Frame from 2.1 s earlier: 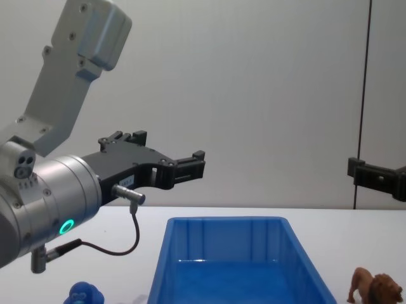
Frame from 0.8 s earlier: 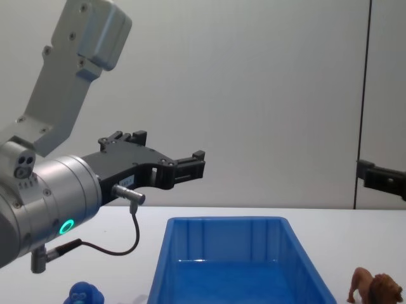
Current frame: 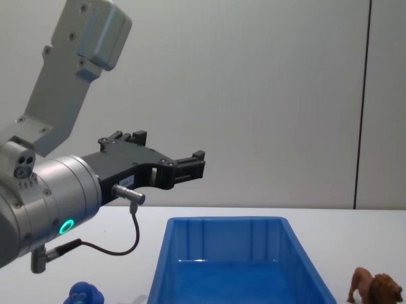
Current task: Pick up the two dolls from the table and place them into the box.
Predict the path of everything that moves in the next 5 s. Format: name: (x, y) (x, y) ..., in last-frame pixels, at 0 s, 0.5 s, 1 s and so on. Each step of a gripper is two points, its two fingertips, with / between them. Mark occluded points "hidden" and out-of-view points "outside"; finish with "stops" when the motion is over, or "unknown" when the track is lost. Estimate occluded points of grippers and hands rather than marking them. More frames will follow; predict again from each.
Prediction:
pink toy pig: hidden hidden hidden hidden (404, 254) (382, 196) (331, 207) (269, 268) (207, 295) stops
right gripper: outside outside outside outside outside (372, 205)/(387, 197) (316, 190)/(343, 179) (259, 210)/(291, 196) (243, 216)/(292, 195) (288, 207)/(341, 187) (337, 244)/(388, 223)

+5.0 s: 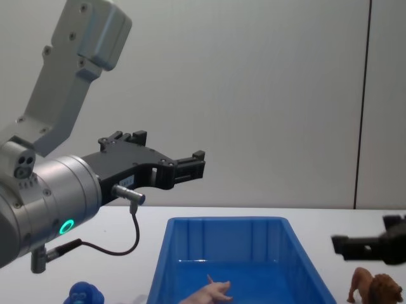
brown toy lion: (375, 289) (375, 289) (373, 275) (371, 251) (368, 227) (338, 198) (300, 228) (282, 302) (276, 303) stops
left gripper: (141, 137)/(200, 157) (141, 137)/(200, 157) (141, 137)/(200, 157) (141, 137)/(200, 157) (141, 137)/(200, 157) (141, 137)/(200, 157) (141, 137)/(200, 157) (141, 137)/(200, 157) (141, 137)/(200, 157) (132, 143)/(192, 163) (102, 169)/(164, 187)
right gripper: (337, 244)/(388, 223) (353, 285)/(401, 260) (358, 285)/(401, 262) (357, 257)/(393, 239) (356, 230)/(385, 217) (329, 198)/(355, 188) (286, 195)/(318, 183) (268, 221)/(312, 202) (292, 221)/(341, 199) (319, 224)/(366, 201) (328, 225)/(375, 201)

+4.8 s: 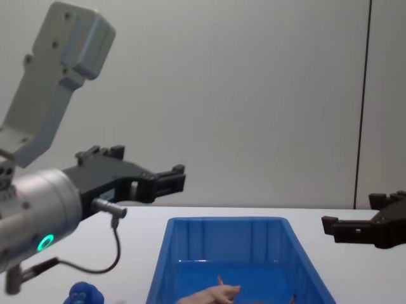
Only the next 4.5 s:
blue toy gorilla: (84, 296) (84, 296) (84, 296) (84, 296) (84, 296) (81, 295) (81, 273) (129, 216) (217, 251) (236, 267)
left gripper: (119, 151)/(180, 171) (76, 195)/(141, 210) (56, 236)/(117, 251) (61, 266)/(116, 282) (61, 285)/(111, 300) (63, 293)/(100, 303) (67, 271)/(98, 282) (117, 214)/(145, 225) (173, 170)/(208, 191) (200, 145)/(239, 171)

